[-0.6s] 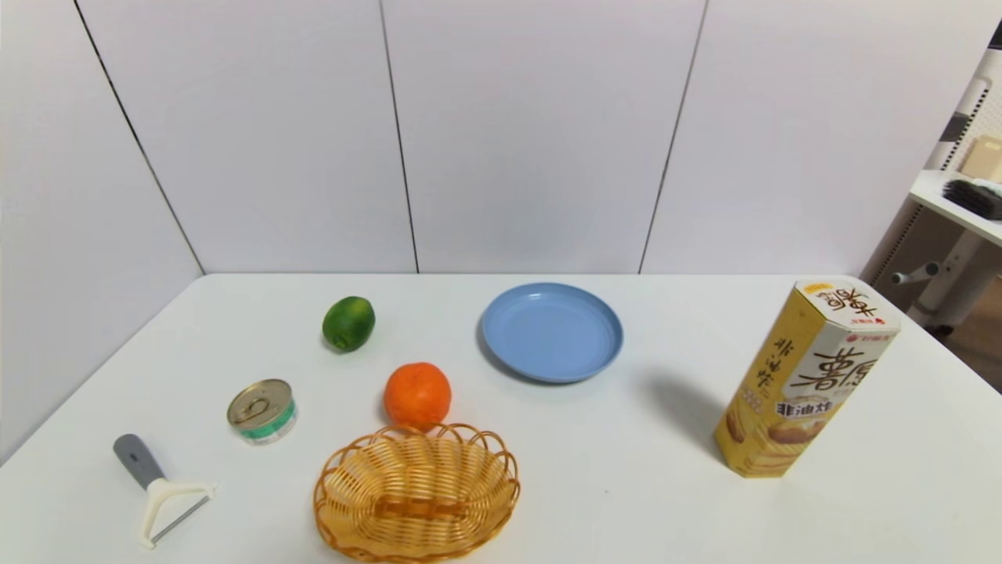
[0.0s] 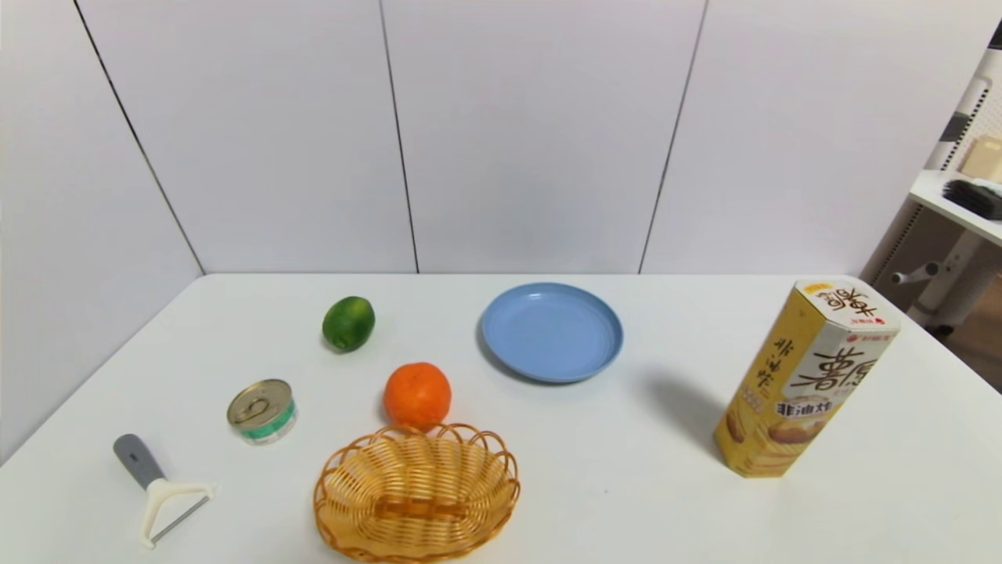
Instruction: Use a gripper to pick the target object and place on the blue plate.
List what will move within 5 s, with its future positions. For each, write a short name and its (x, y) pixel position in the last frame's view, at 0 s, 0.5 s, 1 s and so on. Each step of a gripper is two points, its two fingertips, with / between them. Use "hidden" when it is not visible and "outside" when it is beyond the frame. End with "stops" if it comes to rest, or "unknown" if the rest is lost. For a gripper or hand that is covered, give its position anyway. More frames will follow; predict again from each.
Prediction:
black gripper: outside outside outside (841, 356)/(941, 327) (817, 360)/(913, 335) (774, 342)/(873, 325) (761, 349)/(858, 333) (741, 345)/(837, 328) (725, 336)/(821, 320) (725, 338)/(816, 321) (739, 336)/(809, 320)

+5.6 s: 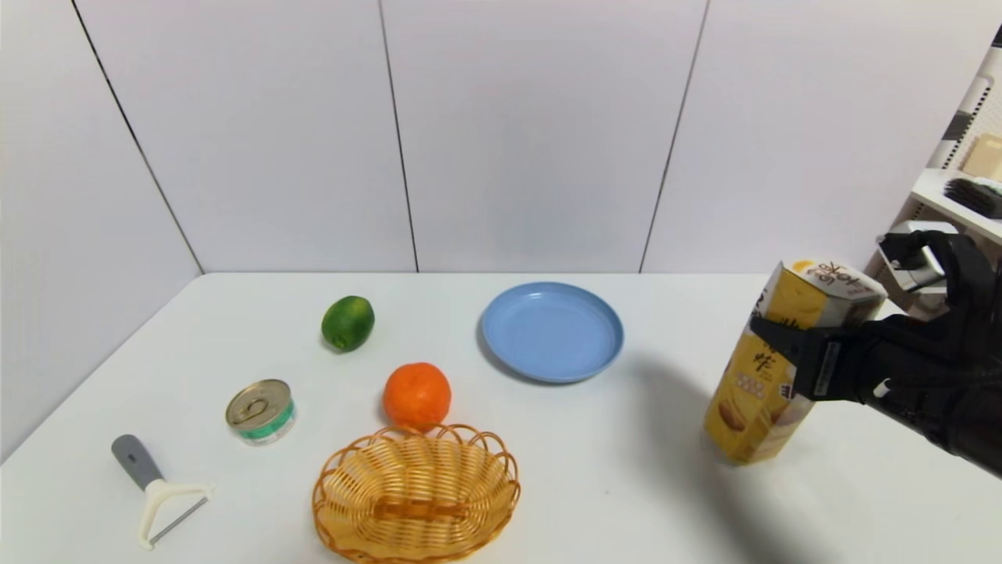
yellow potato chip box: (789, 362) (699, 304) (609, 247) (571, 239) (567, 263) (573, 263) (577, 250) (579, 250) (579, 258) (579, 267) (579, 269)
black gripper: (750, 323)/(802, 310) (666, 271)/(712, 261) (582, 220)/(623, 212) (544, 215)/(582, 209) (539, 241)/(575, 235) (544, 240)/(580, 234) (549, 227)/(587, 220) (594, 206)/(638, 201) (665, 182)/(718, 178) (736, 157)/(798, 155) outside

